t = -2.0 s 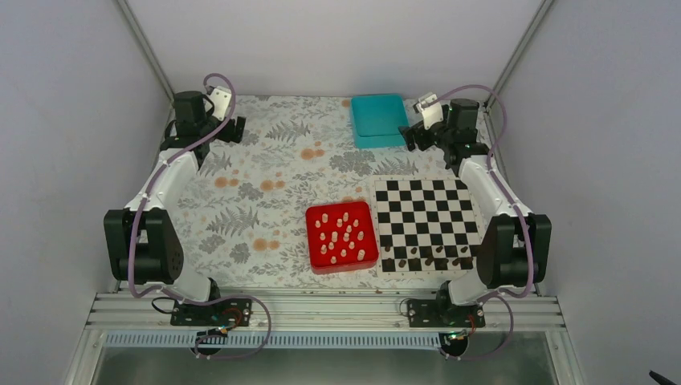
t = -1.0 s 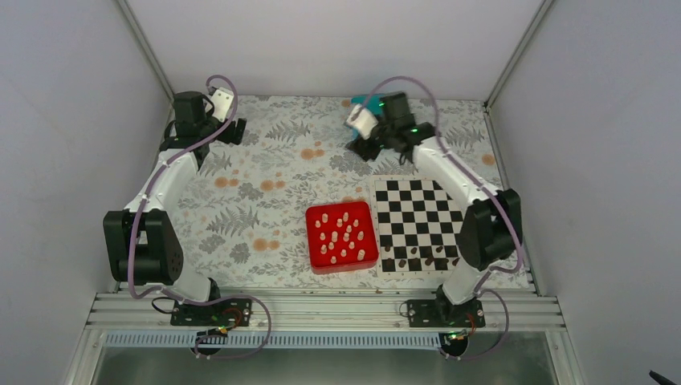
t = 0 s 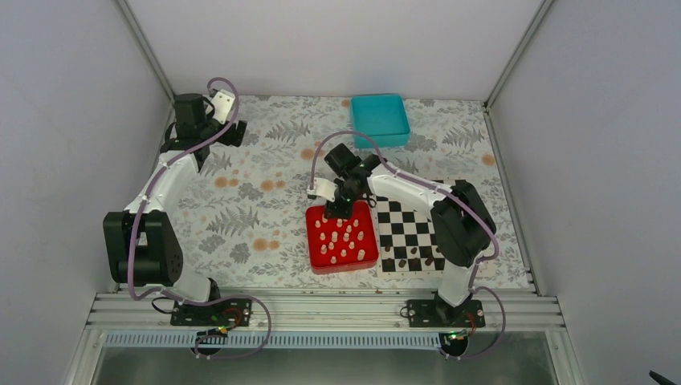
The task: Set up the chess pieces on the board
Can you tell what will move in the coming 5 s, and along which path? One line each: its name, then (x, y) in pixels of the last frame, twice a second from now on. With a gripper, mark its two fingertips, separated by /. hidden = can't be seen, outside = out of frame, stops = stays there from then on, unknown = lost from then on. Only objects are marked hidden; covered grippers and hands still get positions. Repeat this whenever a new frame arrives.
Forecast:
light wooden chess piece: (325, 218) (325, 218) (325, 219) (325, 220) (327, 219) hidden hidden hidden hidden (395, 184) (395, 184)
robot's right gripper: (326, 217)/(328, 210) (324, 221)/(327, 210) (322, 221)/(324, 213) (324, 219)/(324, 216) (329, 209)/(330, 207) (388, 168)/(389, 167) (392, 187)/(393, 186) (393, 185)/(394, 184) (395, 183)/(396, 182) (391, 184)/(399, 176) (348, 196)/(352, 185)

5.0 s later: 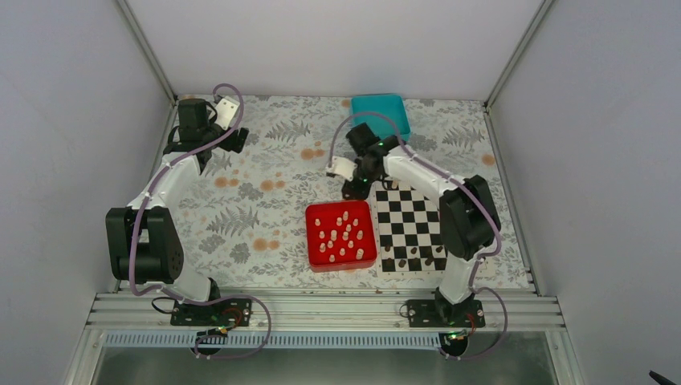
light wooden chess piece: (346, 216) (346, 216) (346, 216) (346, 216) (345, 216) hidden hidden hidden (446, 184) (439, 183) (438, 183)
robot's right gripper: (347, 197)/(351, 185) (345, 205)/(347, 198) (346, 217)/(348, 209) (345, 219)/(348, 210) (343, 213)/(343, 211) (364, 178)/(365, 176) (438, 172)/(440, 171) (454, 181)/(456, 180) (448, 181)/(450, 180) (439, 180)/(441, 178) (439, 180)/(441, 179)

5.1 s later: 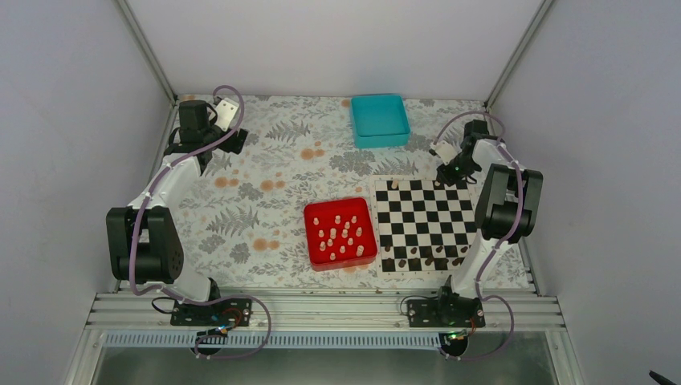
light wooden chess piece: (337, 219) (337, 219) (337, 219) (337, 219) (337, 219) (337, 219) (337, 218) hidden hidden (383, 184) (383, 184)
robot's right gripper: (439, 180)/(441, 179) (436, 181)/(445, 175) (382, 170)/(389, 159) (341, 205)/(343, 193) (338, 218)/(340, 207) (335, 224)/(336, 214) (337, 221)/(337, 219) (353, 179)/(354, 176) (377, 175)/(379, 173) (380, 181)/(381, 179) (381, 182)/(382, 180)

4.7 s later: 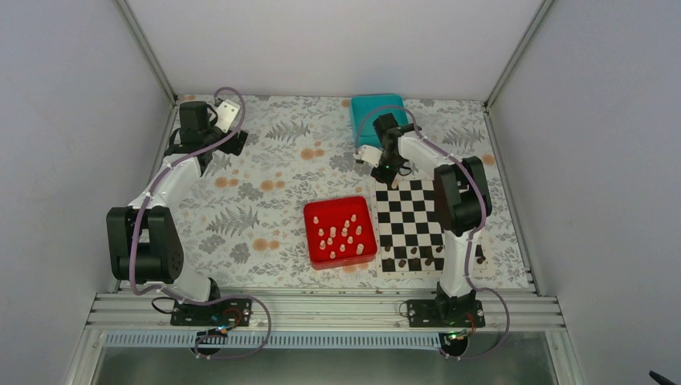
robot's right gripper: (380, 180)/(381, 178) (381, 184)/(382, 182) (380, 186)/(384, 179) (363, 175)/(367, 164) (336, 215)/(337, 203) (333, 235)/(334, 222) (332, 236)/(333, 225) (332, 233)/(332, 228) (340, 200)/(341, 196) (409, 158)/(412, 155) (424, 177)/(426, 174)

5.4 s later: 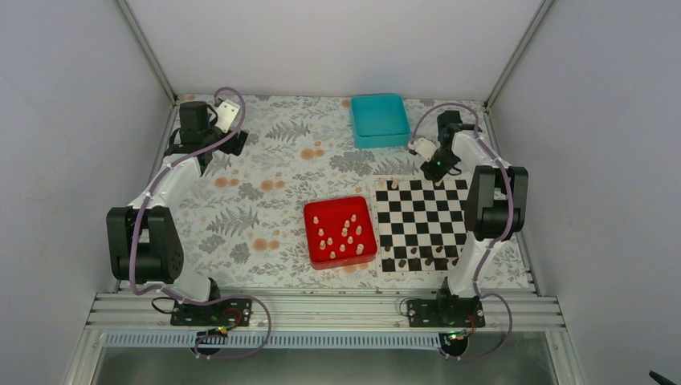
robot's right gripper: (428, 178)/(431, 175) (427, 181)/(430, 178) (426, 185)/(433, 178) (425, 172)/(434, 163) (366, 190)/(369, 178) (356, 229)/(357, 220) (359, 246)/(362, 236) (360, 250)/(362, 240) (360, 252)/(363, 242) (361, 247)/(362, 243) (395, 185)/(397, 181)

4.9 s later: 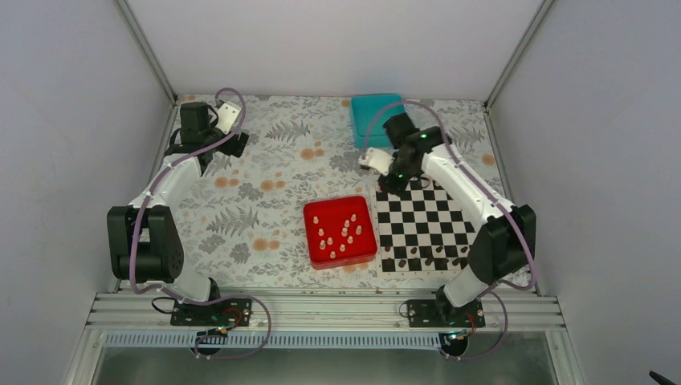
robot's right gripper: (385, 189)/(386, 186) (424, 182)/(426, 180) (420, 178)/(422, 175) (419, 179)/(421, 177) (418, 182)/(420, 180) (416, 182)/(422, 175) (389, 176)/(394, 165) (345, 214)/(346, 201) (343, 233)/(343, 220) (344, 236)/(344, 224) (344, 234)/(344, 230)

